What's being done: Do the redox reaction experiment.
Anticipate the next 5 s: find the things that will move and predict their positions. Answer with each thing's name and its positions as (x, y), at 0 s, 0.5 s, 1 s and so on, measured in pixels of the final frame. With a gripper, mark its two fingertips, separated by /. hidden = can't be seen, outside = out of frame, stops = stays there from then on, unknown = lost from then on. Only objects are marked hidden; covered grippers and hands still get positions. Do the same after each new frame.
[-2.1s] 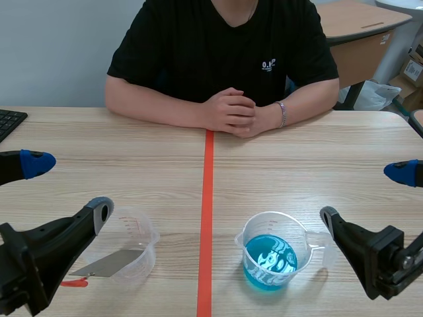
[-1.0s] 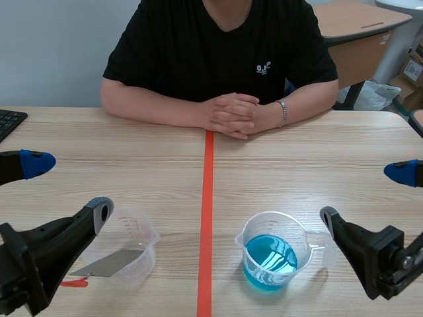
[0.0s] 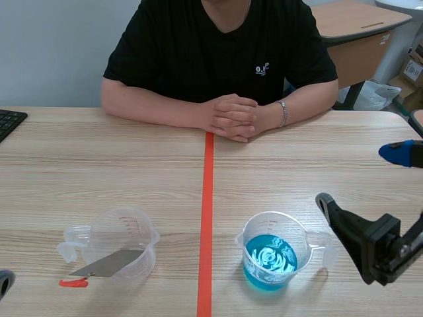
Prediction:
metal plate with red tab: (106, 265) (106, 265) (106, 265) (106, 265) (106, 265) hidden hidden hidden hidden hidden (220, 153)
robot's right gripper: (323, 203)/(380, 159) (258, 209)/(306, 149) (176, 271)/(218, 185) outside/(139, 208) outside/(104, 222) (60, 295)/(81, 245) (70, 270)/(72, 268) (85, 223)/(86, 221) (61, 154)/(62, 151) (109, 110)/(111, 107) (220, 97)/(222, 94)

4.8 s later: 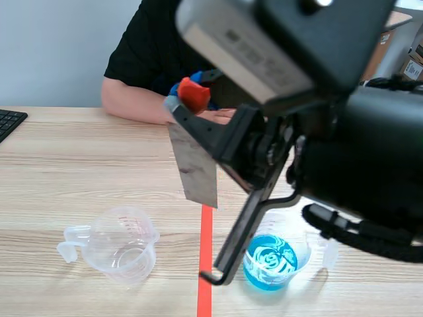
metal plate with red tab: (194, 148) (261, 159) (304, 166) (308, 168) stops
robot's left gripper: outside outside outside outside outside outside outside (43, 199)/(43, 199) (140, 163)/(140, 163) (224, 166)/(224, 166) (242, 187)/(242, 187)
robot's right gripper: (176, 107)/(178, 104) (274, 99)/(276, 97) (309, 123)/(310, 120) (315, 127)/(316, 124) stops

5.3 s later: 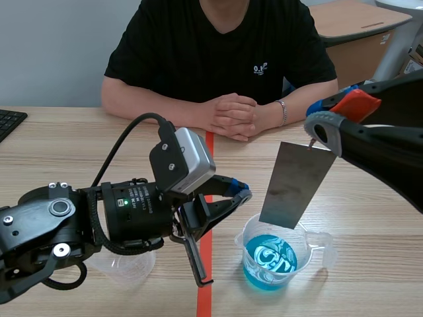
metal plate with red tab: (307, 170) (307, 170) (307, 170) (307, 170) (307, 170) (307, 170) (307, 170) (314, 176) (303, 193) (292, 210) (283, 227)
robot's left gripper: (243, 189)/(243, 189) (243, 189)/(243, 189) (243, 189)/(243, 189) (225, 194)/(225, 194) (161, 182)/(161, 182) (56, 236)/(56, 236) outside outside outside outside outside
robot's right gripper: (315, 127)/(316, 124) (315, 127)/(316, 124) (315, 127)/(316, 124) (315, 127)/(316, 124) (315, 127)/(316, 124) (315, 127)/(316, 124) (315, 127)/(316, 124) (323, 132)/(323, 129) (314, 155)/(315, 153) (300, 181)/(301, 180) (289, 197)/(290, 195)

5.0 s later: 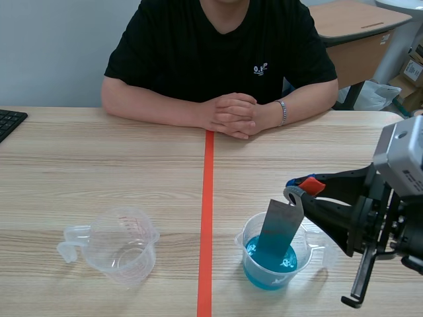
metal plate with red tab: (283, 227) (281, 229) (281, 229) (281, 230) (290, 219) (300, 201) (309, 184) (317, 167) (321, 160) stops
robot's left gripper: outside outside outside outside outside outside outside outside outside (64, 197)/(64, 197) (154, 190)/(154, 190)
robot's right gripper: (289, 197)/(290, 195) (288, 198)/(289, 196) (288, 198)/(289, 196) (288, 198)/(289, 196) (300, 192)/(300, 190) (318, 158)/(319, 156) (340, 115)/(341, 113) (336, 110)/(337, 108) stops

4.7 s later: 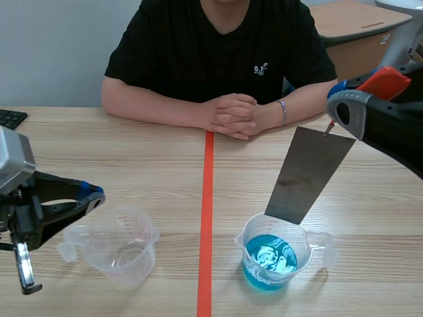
metal plate with red tab: (321, 159) (321, 159) (321, 159) (321, 159) (321, 159) (321, 159) (321, 159) (321, 159) (321, 159) (321, 159) (321, 168)
robot's left gripper: (98, 192)/(98, 192) (185, 191)/(185, 191) (219, 192)/(219, 192) (258, 190)/(258, 190) (256, 191)/(256, 191) (255, 191)/(255, 191) (239, 193)/(239, 193) (179, 194)/(179, 194) (64, 232)/(64, 232) outside outside

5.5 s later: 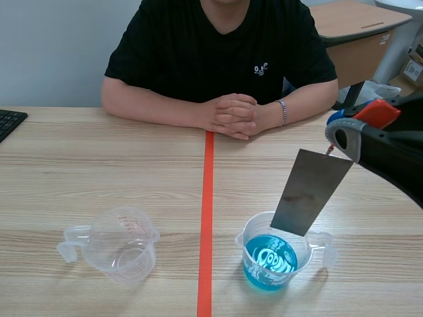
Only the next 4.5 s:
metal plate with red tab: (322, 178) (301, 213) (287, 235) (285, 235) (284, 235) (284, 235) (297, 221) (311, 182) (304, 166) (296, 165)
robot's right gripper: (335, 133)/(336, 131) (306, 175)/(307, 174) (294, 207)/(294, 205) (291, 206)/(292, 205) (291, 206)/(292, 205) (291, 206)/(292, 204) (303, 194)/(304, 192) (322, 144)/(323, 142) (313, 119)/(314, 116) (302, 116)/(303, 114)

